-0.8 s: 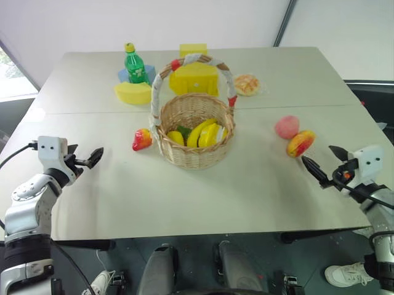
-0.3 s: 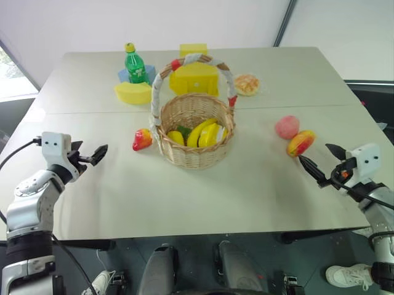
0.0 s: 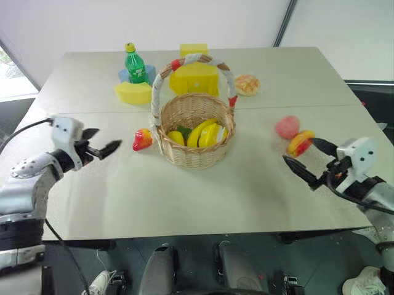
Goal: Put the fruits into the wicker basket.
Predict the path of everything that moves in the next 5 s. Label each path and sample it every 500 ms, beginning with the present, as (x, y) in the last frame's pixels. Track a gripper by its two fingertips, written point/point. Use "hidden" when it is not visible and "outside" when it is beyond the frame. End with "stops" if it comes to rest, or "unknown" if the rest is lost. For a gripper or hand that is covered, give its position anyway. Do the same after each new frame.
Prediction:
small red and yellow fruit: (142, 140) (144, 138) (143, 138) (121, 124) (156, 133) (182, 141) (184, 140) stops
pink peach: (287, 127) (289, 128) (288, 127) (291, 128) (289, 128) (286, 127) (287, 128) (287, 124) (241, 130) (203, 129) (199, 127)
left gripper: (100, 129)/(122, 140) (137, 124)/(151, 143) (142, 130)/(154, 144) (126, 114)/(139, 126) (171, 107)/(186, 126) (209, 101)/(223, 128) (209, 122)/(222, 150) (208, 125)/(222, 153) (172, 119)/(187, 143) (165, 118)/(181, 141) (190, 117)/(203, 144)
right gripper: (283, 155)/(310, 138) (219, 181)/(232, 146) (214, 181)/(228, 147) (213, 179)/(228, 147) (234, 159)/(254, 135) (262, 137)/(289, 120) (274, 128)/(293, 115) (279, 122)/(292, 113) (232, 133)/(245, 115) (193, 122)/(214, 110) (251, 116)/(280, 100)

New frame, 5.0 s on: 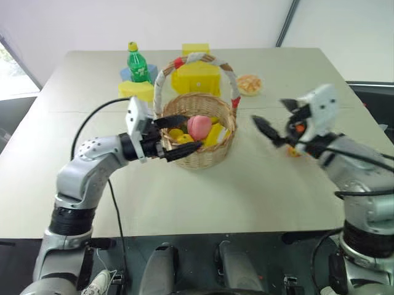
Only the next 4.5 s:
small red and yellow fruit: (186, 141) (185, 141) (185, 141) (183, 141) (182, 141) (183, 141) (183, 141) (184, 135) (243, 113) (293, 104)
pink peach: (199, 127) (197, 126) (198, 126) (196, 126) (195, 126) (197, 126) (197, 126) (198, 120) (257, 97) (314, 92)
red and yellow mango: (302, 144) (301, 143) (299, 142) (261, 132) (222, 121) (194, 122) (180, 124) (179, 118) (246, 96) (297, 89)
wicker basket: (197, 123) (195, 123) (195, 123) (194, 123) (193, 123) (194, 123) (194, 123) (197, 115) (262, 94) (313, 88)
left gripper: (190, 117)/(203, 144) (219, 123)/(230, 152) (225, 127)/(236, 159) (191, 123)/(205, 151) (158, 119)/(173, 143) (160, 114)/(177, 137) (164, 108)/(183, 129) (172, 108)/(194, 128) (184, 109)/(206, 129) (191, 109)/(212, 130)
right gripper: (251, 116)/(280, 100) (295, 133)/(316, 130) (286, 136)/(306, 132) (254, 138)/(269, 125) (222, 139)/(233, 119) (219, 128)/(236, 107) (228, 116)/(251, 96) (227, 100)/(244, 94) (301, 88)/(311, 87) (353, 90)/(363, 88)

